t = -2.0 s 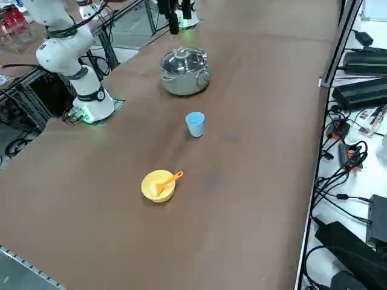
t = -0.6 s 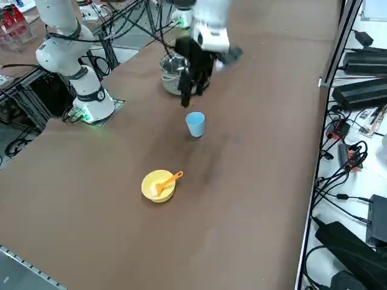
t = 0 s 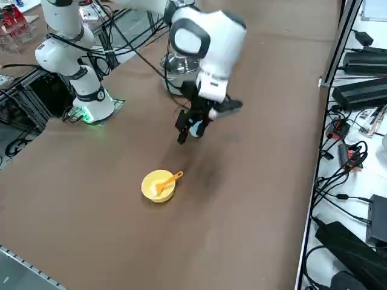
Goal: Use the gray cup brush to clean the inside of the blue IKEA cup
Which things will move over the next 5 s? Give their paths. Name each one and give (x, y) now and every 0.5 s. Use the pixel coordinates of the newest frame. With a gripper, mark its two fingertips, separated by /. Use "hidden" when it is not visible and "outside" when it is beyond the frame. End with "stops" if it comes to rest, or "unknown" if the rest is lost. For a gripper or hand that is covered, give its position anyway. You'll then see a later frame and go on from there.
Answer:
orange brush with white bristles: (164, 184) (164, 184) (164, 184) (164, 184) (164, 184) (164, 184) (165, 179) (169, 162) (173, 145) (184, 118) (195, 102)
gripper: (180, 144)/(198, 137) (172, 162)/(191, 161) (169, 174)/(185, 175) (169, 176)/(184, 178) (170, 178)/(182, 180) (171, 178)/(180, 180) (171, 178)/(175, 179) (174, 174)/(175, 174) (178, 146)/(180, 147) (191, 103)/(193, 103) (196, 86)/(197, 86)

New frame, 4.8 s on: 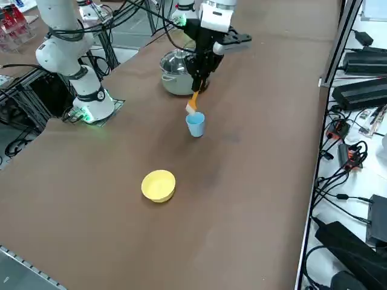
orange brush with white bristles: (193, 101) (196, 103) (200, 104) (199, 106) (195, 109) (191, 112) (192, 112) (193, 113) (192, 114) (191, 116) (196, 118)
gripper: (197, 90)/(198, 90) (196, 91)/(197, 90) (202, 95)/(202, 94) (201, 100)/(202, 99) (195, 103)/(196, 102) (192, 105)/(193, 104) (194, 108)/(195, 108) (198, 106)/(199, 106) (193, 105)/(194, 105) (189, 109)/(190, 109) (196, 111)/(197, 111)

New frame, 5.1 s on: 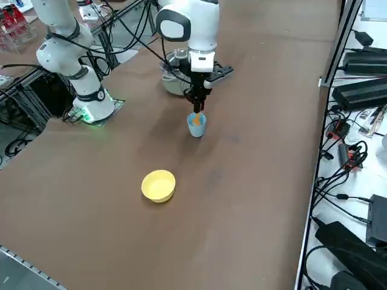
orange brush with white bristles: (197, 118) (195, 118) (193, 118) (190, 118) (197, 118) (198, 118) (196, 117) (193, 117) (195, 116) (194, 119) (184, 127)
gripper: (198, 112)/(199, 111) (202, 108)/(203, 108) (195, 107)/(195, 107) (191, 112)/(192, 111) (199, 112)/(200, 111) (202, 107)/(203, 107) (197, 106)/(198, 106) (194, 108)/(195, 108) (194, 110)/(195, 110) (205, 102)/(206, 102) (194, 104)/(195, 104)

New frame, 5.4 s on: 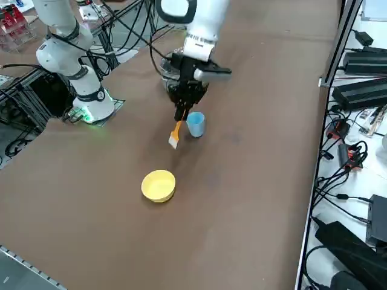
orange brush with white bristles: (176, 132) (166, 153) (156, 174) (154, 181) (156, 181) (159, 181) (161, 182) stops
gripper: (180, 120)/(181, 120) (170, 148)/(171, 148) (160, 161)/(161, 161) (158, 170)/(159, 169) (156, 174)/(158, 173) (154, 174)/(167, 170) (162, 165)/(179, 161) (182, 137)/(198, 133) (194, 104)/(209, 96) (193, 83)/(206, 68) (186, 54)/(200, 38)

